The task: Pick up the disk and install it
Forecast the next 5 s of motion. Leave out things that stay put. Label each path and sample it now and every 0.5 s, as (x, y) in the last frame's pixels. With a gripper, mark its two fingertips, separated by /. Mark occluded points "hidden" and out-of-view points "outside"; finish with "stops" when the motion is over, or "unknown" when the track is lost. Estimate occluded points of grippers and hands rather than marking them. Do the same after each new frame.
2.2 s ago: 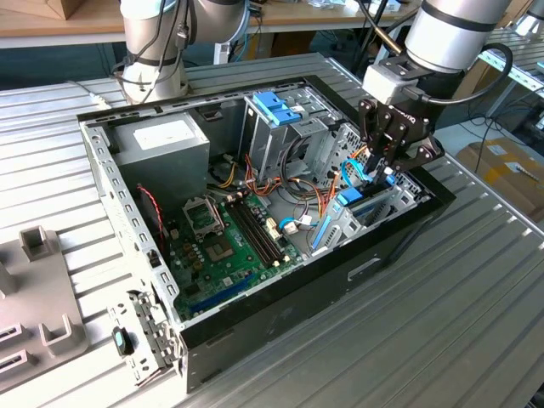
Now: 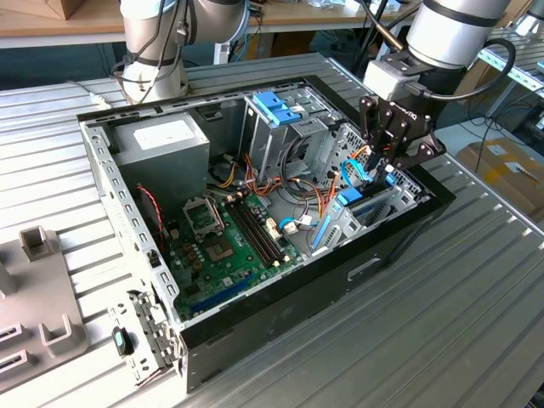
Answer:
gripper: (372, 168)/(381, 176) (372, 167)/(381, 176) (373, 166)/(382, 175) (375, 165)/(384, 173) (377, 164)/(386, 172) (377, 163)/(387, 171) (378, 161)/(388, 169) (379, 161)/(389, 168) (380, 160)/(390, 168) (381, 158)/(391, 166) (383, 155)/(393, 163)

